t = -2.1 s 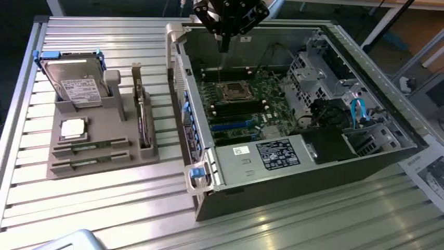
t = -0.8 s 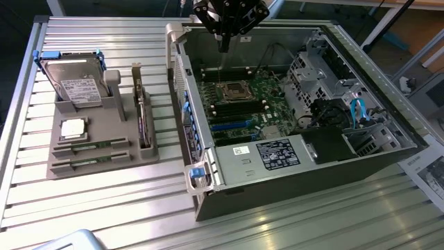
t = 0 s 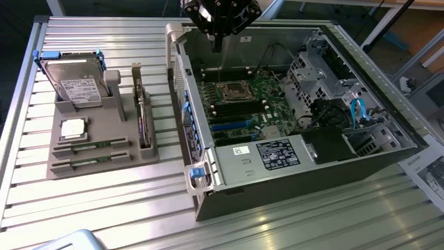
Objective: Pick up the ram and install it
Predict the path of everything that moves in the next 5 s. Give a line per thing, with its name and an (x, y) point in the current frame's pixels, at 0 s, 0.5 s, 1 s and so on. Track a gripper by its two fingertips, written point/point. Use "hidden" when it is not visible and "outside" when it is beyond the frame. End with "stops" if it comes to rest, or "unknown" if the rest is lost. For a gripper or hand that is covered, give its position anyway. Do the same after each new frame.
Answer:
black two-finger gripper: (214, 52)/(219, 52) (209, 52)/(213, 52) (204, 53)/(208, 53) (199, 53)/(203, 53) (194, 53)/(198, 53) (189, 53)/(193, 53) (183, 53)/(187, 53) (177, 53)/(181, 53) (172, 54)/(176, 54) (166, 54)/(171, 54) (160, 54)/(164, 54)

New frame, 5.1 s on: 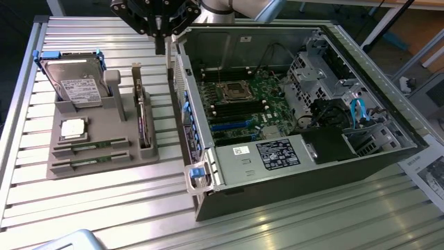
black two-finger gripper: (158, 54)/(162, 54) (150, 55)/(155, 55) (142, 55)/(147, 55) (132, 56)/(137, 56) (121, 56)/(126, 56) (106, 56)/(111, 56) (99, 57)/(104, 57) (89, 57)/(94, 57) (78, 58)/(83, 58) (74, 58)/(79, 58) (70, 59)/(75, 59)

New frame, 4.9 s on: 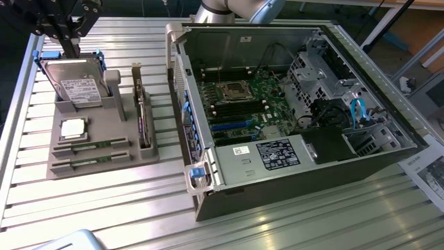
black two-finger gripper: (70, 58)/(75, 58) (69, 61)/(74, 61) (68, 66)/(73, 66) (66, 71)/(71, 71) stops

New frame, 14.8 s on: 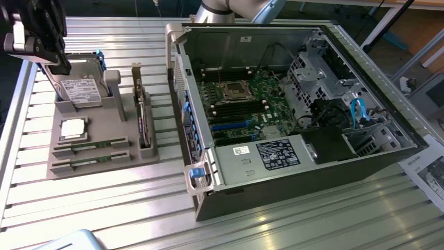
black two-finger gripper: (62, 74)/(63, 70) (62, 75)/(63, 71) (63, 78)/(64, 74) (64, 82)/(65, 78) (65, 84)/(66, 80) (66, 88)/(68, 84) (67, 91)/(69, 87) (68, 93)/(70, 88) (69, 95)/(70, 90) (70, 100)/(71, 96) (71, 106)/(73, 101)

